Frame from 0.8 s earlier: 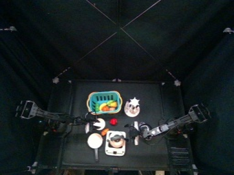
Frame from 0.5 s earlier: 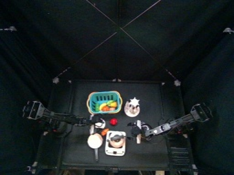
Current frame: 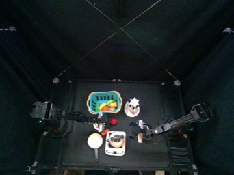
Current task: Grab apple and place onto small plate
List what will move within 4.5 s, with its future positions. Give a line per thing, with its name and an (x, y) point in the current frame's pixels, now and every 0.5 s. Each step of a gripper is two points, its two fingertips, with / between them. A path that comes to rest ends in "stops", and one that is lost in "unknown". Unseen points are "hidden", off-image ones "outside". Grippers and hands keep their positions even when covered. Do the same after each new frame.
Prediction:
red apple: (114, 122) (114, 122) (114, 122) (114, 122) (115, 122) (114, 122) (108, 123) (101, 125) stops
left gripper: (112, 119)/(110, 128) (114, 118)/(113, 127) (117, 117)/(117, 126) (119, 117)/(118, 125) (118, 117)/(117, 125) (115, 118)/(114, 126) (109, 119)/(108, 127) (103, 121)/(101, 129) stops

